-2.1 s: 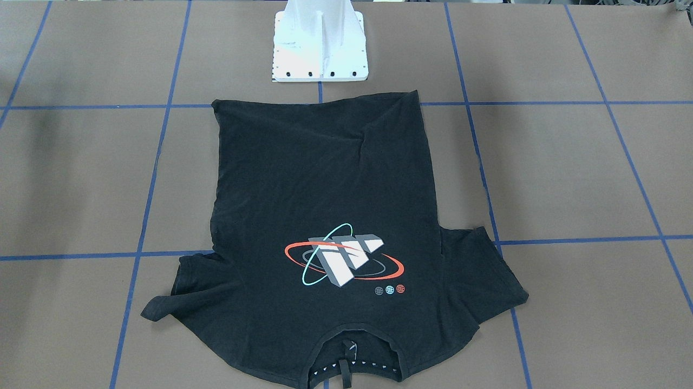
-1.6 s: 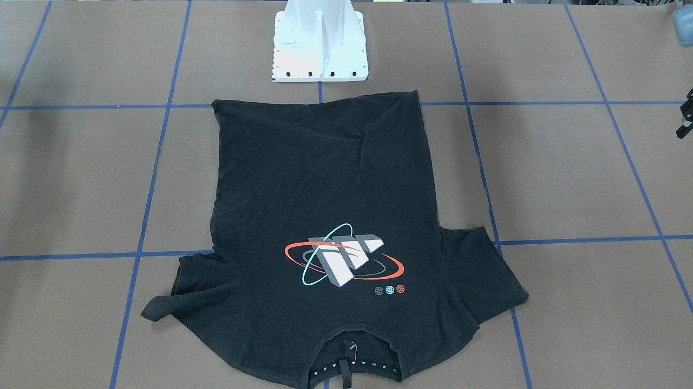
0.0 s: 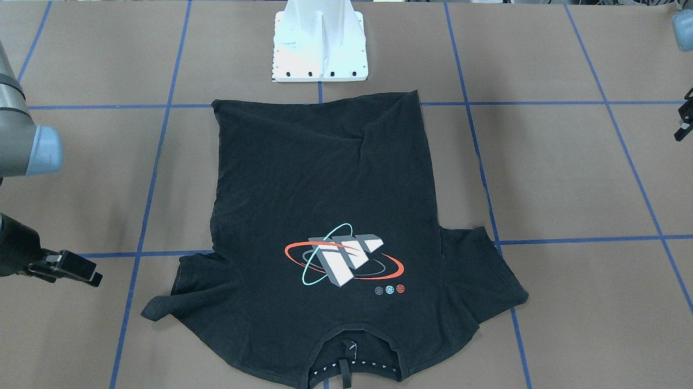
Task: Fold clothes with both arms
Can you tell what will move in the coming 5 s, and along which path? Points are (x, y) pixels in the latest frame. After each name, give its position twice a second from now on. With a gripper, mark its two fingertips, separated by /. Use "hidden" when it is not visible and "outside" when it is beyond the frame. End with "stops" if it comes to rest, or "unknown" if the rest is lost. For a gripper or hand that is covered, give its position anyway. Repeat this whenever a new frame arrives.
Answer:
robot's left gripper: outside/(679, 141) outside/(679, 140) outside/(679, 140) outside/(677, 139) outside/(677, 139) outside/(677, 139) outside/(677, 138) outside/(677, 138) outside/(677, 138) outside/(663, 158) (637, 228)/(594, 212)
robot's right gripper: (98, 278)/(57, 276) (126, 309)/(96, 298) (151, 318)/(123, 306) (162, 319)/(137, 309) (156, 317)/(147, 314) (156, 316)/(154, 316) (196, 302)/(195, 302) (271, 286)/(271, 286) (299, 287)/(299, 286) (319, 284)/(298, 278) (302, 223)/(267, 218)

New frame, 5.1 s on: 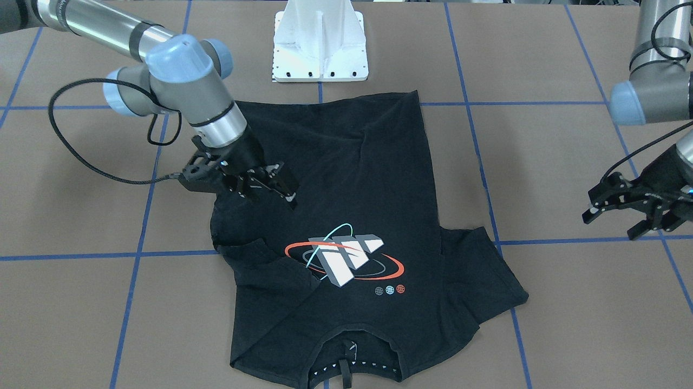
robot's left gripper: (628, 239)/(585, 223) (587, 299)/(550, 284) (548, 308)/(524, 299) (535, 306)/(516, 299) (524, 302)/(524, 302) (492, 291)/(492, 291) (416, 273)/(416, 273) (389, 281)/(389, 281) (402, 255)/(378, 247) (432, 200)/(400, 186) (436, 199)/(405, 185)
robot's right gripper: (294, 212)/(260, 208) (256, 174)/(224, 173) (242, 172)/(210, 170) (243, 173)/(211, 171) (244, 174)/(212, 172) (246, 173)/(214, 172) (247, 175)/(215, 174) (248, 176)/(215, 174) (248, 173)/(217, 169) (248, 144)/(222, 133) (234, 107)/(210, 96)

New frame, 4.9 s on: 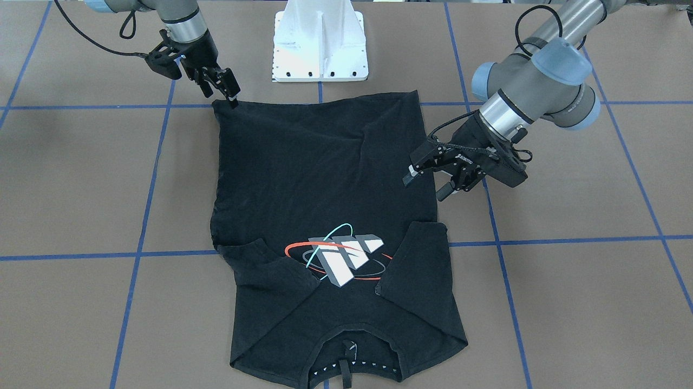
robot's left gripper: (435, 199)/(404, 185) (437, 200)/(406, 186) (437, 201)/(406, 187) (437, 201)/(406, 188) (438, 202)/(407, 190) (438, 195)/(409, 185) (439, 155)/(416, 154) (419, 111)/(396, 117) (422, 100)/(401, 106) (419, 98)/(400, 102) (416, 100)/(408, 102)
robot's right gripper: (235, 108)/(211, 98) (228, 107)/(208, 97) (227, 111)/(210, 100) (225, 113)/(209, 103) (220, 111)/(216, 108) (221, 106)/(220, 105) (219, 97)/(219, 96) stops

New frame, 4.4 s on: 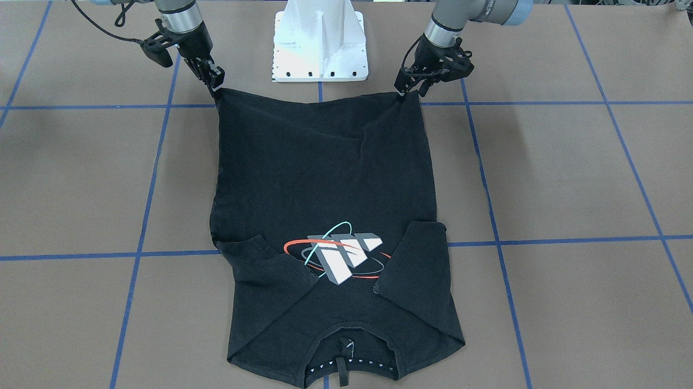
black printed T-shirt: (334, 237) (335, 232) (336, 228) (337, 222) stops
robot's left gripper: (419, 98)/(400, 102) (417, 98)/(403, 102) (419, 92)/(419, 92) (422, 72)/(421, 73) (411, 64)/(410, 64) (412, 68)/(412, 68) (429, 92)/(429, 92) (427, 92)/(426, 93) (424, 87)/(419, 90) (426, 82)/(415, 88) (423, 75)/(411, 81)

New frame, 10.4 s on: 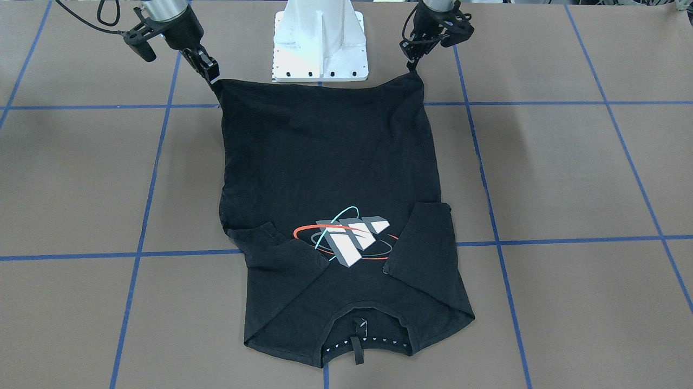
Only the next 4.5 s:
black printed T-shirt: (339, 220) (337, 215) (337, 218) (339, 241) (341, 252) (342, 264) (343, 271) stops
robot's left gripper: (410, 68)/(409, 68) (408, 49)/(408, 49) (421, 54)/(421, 54) (450, 131)/(450, 131) (489, 191)/(489, 191) (487, 254)/(487, 254) (491, 283)/(489, 284) (501, 289)/(488, 298) (510, 289)/(496, 298) (516, 284)/(500, 294)
robot's right gripper: (219, 90)/(218, 90) (212, 83)/(212, 83) (193, 96)/(193, 95) (186, 157)/(185, 156) (174, 224)/(174, 223) (185, 288)/(184, 287) (195, 319)/(193, 314) (211, 333)/(202, 318) (228, 281)/(217, 264) (226, 223)/(213, 205)

